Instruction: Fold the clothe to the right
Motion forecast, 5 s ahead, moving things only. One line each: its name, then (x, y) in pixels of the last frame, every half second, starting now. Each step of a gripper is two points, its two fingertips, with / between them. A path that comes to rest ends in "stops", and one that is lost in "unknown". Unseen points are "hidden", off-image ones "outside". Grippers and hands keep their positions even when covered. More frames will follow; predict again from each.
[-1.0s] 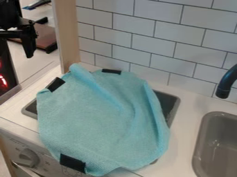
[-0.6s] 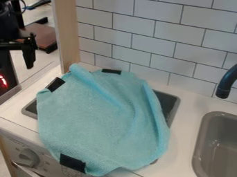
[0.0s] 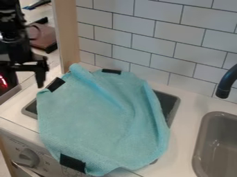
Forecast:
light blue cloth: (103, 119) (102, 119) (101, 118) (99, 117) (97, 115) (96, 115) (101, 118) (107, 122) (108, 123) stops
black robot gripper: (13, 86)/(40, 88) (24, 96)/(50, 97) (31, 95)/(51, 97) (38, 94)/(47, 96) (38, 82)/(45, 84) (43, 74)/(50, 76) (71, 89)/(77, 93) (98, 105)/(105, 109) (108, 117)/(114, 122) (108, 117)/(119, 122) (104, 107)/(124, 113)

